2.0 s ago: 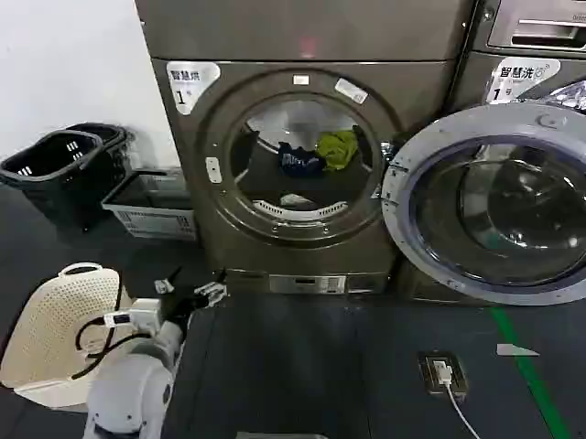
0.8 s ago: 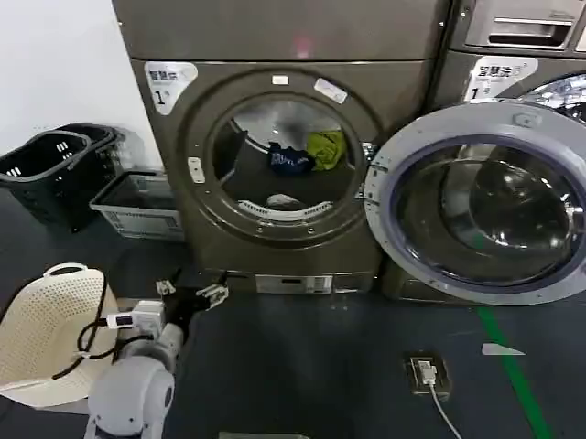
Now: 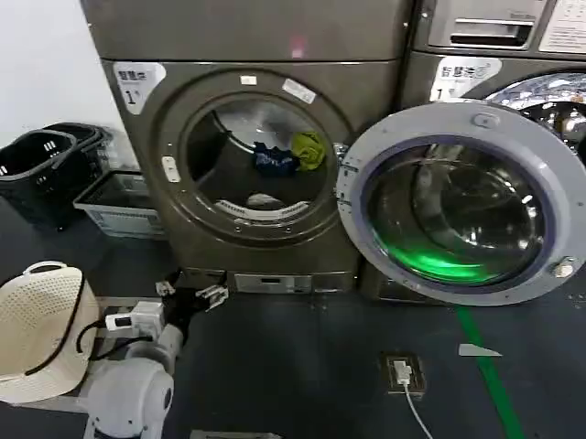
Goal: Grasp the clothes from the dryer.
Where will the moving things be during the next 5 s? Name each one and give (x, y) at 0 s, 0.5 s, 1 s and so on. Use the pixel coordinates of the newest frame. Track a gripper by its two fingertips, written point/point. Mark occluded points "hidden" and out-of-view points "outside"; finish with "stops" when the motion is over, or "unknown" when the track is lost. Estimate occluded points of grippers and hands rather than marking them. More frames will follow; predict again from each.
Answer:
gray cloth: (265, 203) (262, 204) (260, 205) (260, 209) (259, 215) (259, 219) (260, 225) (259, 231) (257, 237) (257, 245) (255, 253)

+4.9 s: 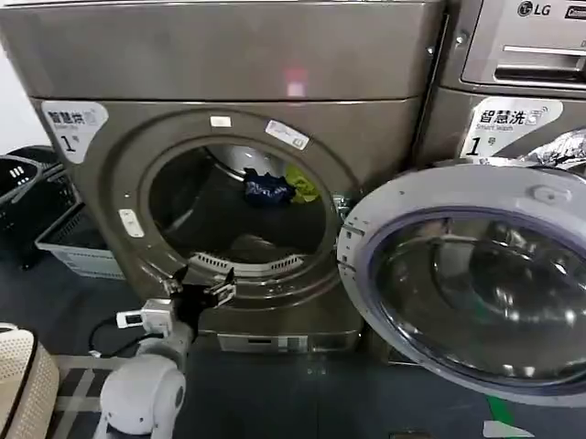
gray cloth: (255, 251) (255, 261) (255, 271) (255, 282) (254, 292) (252, 302) (250, 307) (250, 306) (250, 306) (251, 307) (256, 306)
robot gripper: (187, 265)/(233, 268) (189, 266)/(233, 270) (189, 268)/(234, 271) (187, 273)/(233, 275) (188, 271)/(234, 273) (190, 267)/(235, 270) (199, 256)/(241, 262) (222, 251)/(253, 269) (243, 269)/(253, 295) (252, 283)/(253, 308) (255, 289)/(256, 309)

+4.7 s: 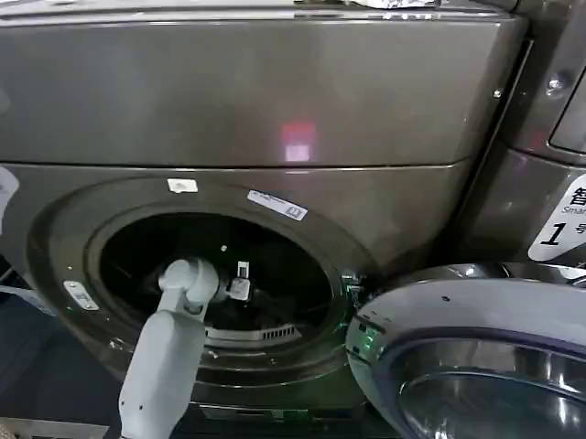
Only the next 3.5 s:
gray cloth: (252, 307) (259, 305) (265, 304) (272, 302) (273, 275) (263, 254) (258, 250) (255, 250)
robot gripper: (254, 287)/(255, 311) (256, 290)/(257, 308) (258, 293)/(259, 305) (260, 296)/(261, 303) (262, 266)/(265, 271) (252, 238)/(256, 241) (244, 233)/(249, 235) (239, 233)/(244, 235)

